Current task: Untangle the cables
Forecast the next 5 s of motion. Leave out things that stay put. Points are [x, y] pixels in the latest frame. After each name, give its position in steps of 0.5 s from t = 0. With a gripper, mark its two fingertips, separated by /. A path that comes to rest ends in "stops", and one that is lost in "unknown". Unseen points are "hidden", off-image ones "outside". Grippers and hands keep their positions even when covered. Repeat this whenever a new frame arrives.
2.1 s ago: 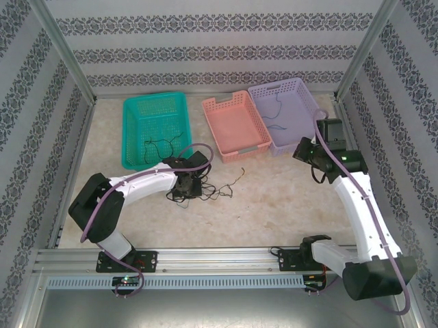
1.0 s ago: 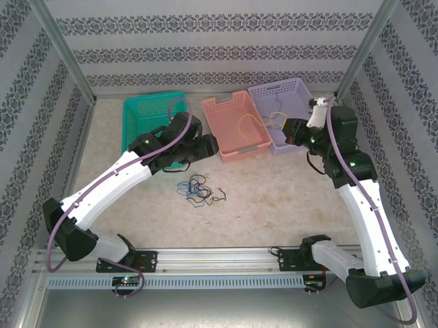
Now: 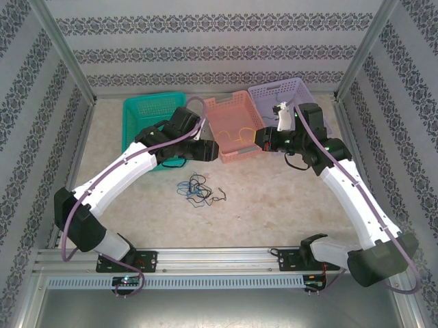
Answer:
yellow cable: [237, 135] [234, 140] [231, 145] [227, 143] [227, 130] [228, 140] [232, 136] [237, 117] [242, 90] [235, 81] [232, 101]
robot's left gripper: [200, 151]/[216, 153] [214, 149]/[216, 149] [218, 149]/[218, 149] [223, 138]/[224, 138] [220, 116]/[221, 116] [197, 103]/[197, 103] [187, 108]/[187, 108] [202, 110]/[202, 110] [210, 97]/[224, 100] [202, 108]/[216, 108] [189, 121]/[202, 118]
robot's right gripper: [254, 137]/[254, 137] [249, 143]/[249, 143] [244, 150]/[244, 150] [227, 163]/[227, 163] [233, 170]/[234, 170] [246, 174]/[246, 174] [256, 167]/[256, 167] [266, 132]/[266, 132] [258, 100]/[258, 100] [243, 85]/[243, 85] [237, 108]/[238, 108]

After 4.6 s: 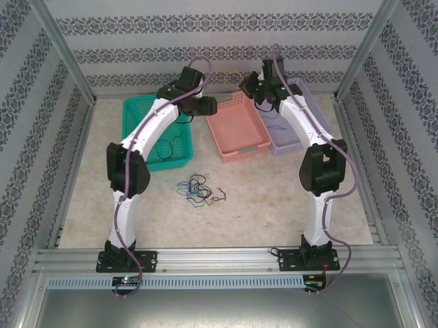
yellow cable: [233, 79] [231, 106] [230, 129] [233, 134] stops
blue cable: [192, 192] [192, 192] [192, 192] [192, 192] [192, 192] [192, 192] [192, 192] [192, 192] [209, 195] [242, 202] [244, 202]
black cable: [203, 191] [203, 191] [203, 191] [203, 191] [203, 191] [203, 191] [202, 191] [202, 190] [215, 191] [244, 194] [246, 195]
blue cable: [191, 193] [191, 193] [191, 193] [191, 193] [191, 193] [191, 193] [191, 193] [191, 193] [207, 195] [239, 201] [240, 201]
robot's left gripper: [199, 110]/[213, 109] [189, 127]/[203, 123] [194, 140]/[208, 137] [186, 153]/[199, 149] [181, 184]/[190, 179] [179, 193]/[188, 188] [179, 196]/[186, 192] [178, 196]/[183, 192] [172, 195]/[172, 194] [170, 191]/[178, 187] [230, 185]/[241, 186]
robot's right gripper: [241, 87]/[242, 87] [238, 115]/[239, 116] [244, 118]/[247, 121] [251, 118]/[258, 124] [234, 173]/[241, 175] [220, 192]/[228, 196] [214, 194]/[222, 198] [209, 197]/[212, 199] [231, 187]/[231, 187] [256, 178]/[256, 178] [267, 184]/[267, 185]

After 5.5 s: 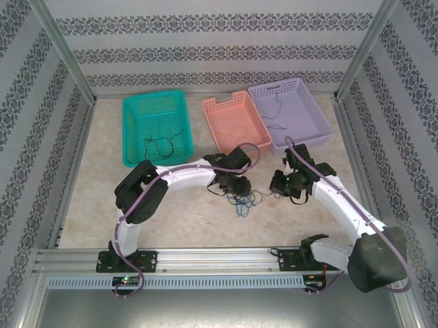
blue cable: [244, 202] [236, 202] [215, 194] [208, 191] [204, 194] [202, 199] [201, 200] [200, 195] [193, 192] [185, 190] [189, 188]
black cable: [248, 195] [242, 195] [225, 185] [223, 180] [219, 182] [212, 188] [211, 190] [218, 179] [210, 181] [198, 185] [197, 187]
blue cable: [240, 201] [231, 201] [209, 194] [202, 192] [198, 194] [197, 200] [196, 201] [195, 196] [188, 194] [180, 193] [182, 192]
robot's left gripper: [239, 191]/[246, 193] [229, 194]/[230, 194] [196, 197]/[197, 197] [189, 195]/[190, 195] [181, 201]/[184, 201] [179, 190]/[195, 191] [199, 197]/[215, 202] [188, 198]/[197, 202] [185, 197]/[185, 197] [172, 205]/[174, 205] [175, 201]/[176, 201]
robot's right gripper: [273, 189]/[273, 189] [277, 184]/[277, 184] [291, 154]/[291, 154] [299, 142]/[300, 142] [289, 139]/[289, 139] [272, 153]/[272, 153] [273, 153]/[273, 153] [292, 134]/[292, 134] [296, 120]/[297, 120] [321, 100]/[322, 100] [253, 153]/[256, 154]

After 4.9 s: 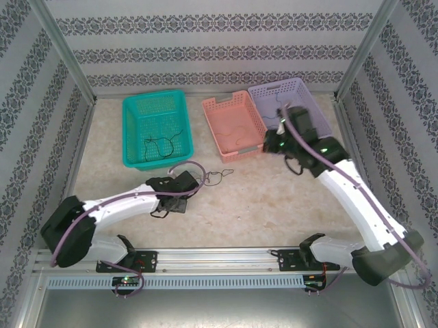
blue cable: [186, 189] [200, 183] [203, 181] [203, 180] [204, 180] [206, 180] [210, 177] [214, 175] [231, 165] [250, 155] [261, 150]
blue cable: [180, 193] [189, 190] [190, 189] [191, 188] [191, 188] [193, 187] [195, 186] [196, 186] [194, 187] [190, 189] [187, 189]
robot's left gripper: [174, 203]/[174, 203] [184, 202]/[185, 203] [190, 200]/[191, 201] [192, 198]/[193, 198] [186, 199]/[187, 199] [193, 194]/[193, 195] [196, 197]/[197, 197] [195, 198]/[195, 198] [185, 200]/[185, 200] [179, 201]/[180, 201] [175, 201]/[176, 201]
robot's right gripper: [268, 137]/[269, 138] [221, 171]/[232, 180] [213, 179]/[216, 193] [210, 179]/[210, 179] [252, 166]/[252, 166] [217, 163]/[223, 167] [213, 173]/[220, 173] [224, 169]/[225, 169] [266, 152]/[266, 152] [295, 136]/[295, 136] [304, 133]/[304, 133]

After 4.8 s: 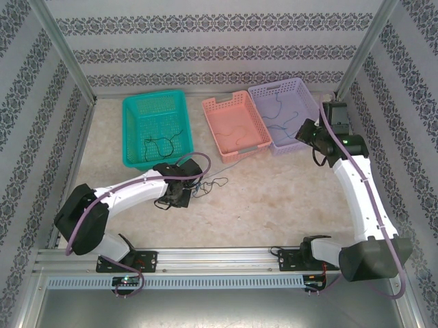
blue cable: [257, 150] [266, 148] [278, 136] [270, 123] [247, 121] [232, 128] [226, 133] [227, 135] [228, 136] [230, 136] [232, 133]
robot's left gripper: [176, 202]/[177, 202] [174, 200]/[174, 200] [170, 201]/[174, 202] [173, 175]/[193, 176] [176, 138]/[192, 130] [209, 108]/[222, 101] [217, 112]/[229, 107] [222, 120]/[232, 116] [226, 117]/[227, 117] [221, 94]/[222, 94] [226, 89]/[227, 89]
robot's right gripper: [305, 131]/[306, 132] [323, 128]/[323, 128] [314, 121]/[315, 121] [289, 114]/[290, 114] [267, 92]/[268, 91] [250, 103]/[250, 102] [245, 112]/[246, 112] [246, 113]/[246, 113] [246, 116]/[247, 116] [242, 133]/[253, 127] [240, 141]/[251, 135]

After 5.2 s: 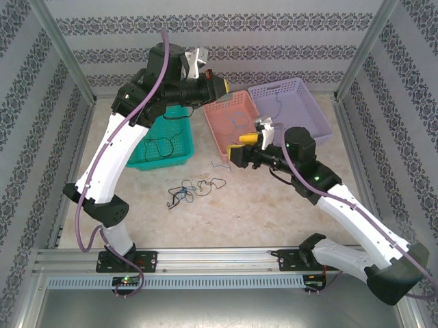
blue cable: [231, 131] [231, 132] [231, 132] [233, 119] [234, 126] [258, 130] [274, 128] [282, 123] [290, 118] [289, 123] [289, 127]
robot's left gripper: [227, 89]/[227, 89] [221, 85]/[221, 85] [202, 53]/[202, 53] [209, 43]/[210, 43] [216, 51]/[216, 51] [227, 56]/[234, 50] [218, 85]/[230, 76] [210, 119]/[223, 112] [208, 140]/[222, 134] [202, 144]/[217, 138] [173, 183]/[183, 178]
robot's right gripper: [228, 148]/[240, 140] [226, 134]/[227, 134] [229, 154]/[230, 154] [234, 149]/[235, 149] [233, 150]/[233, 150] [254, 124]/[254, 124] [285, 80]/[285, 81] [294, 75]/[294, 75] [297, 86]/[298, 86] [300, 98]/[310, 103] [244, 142]/[254, 142]

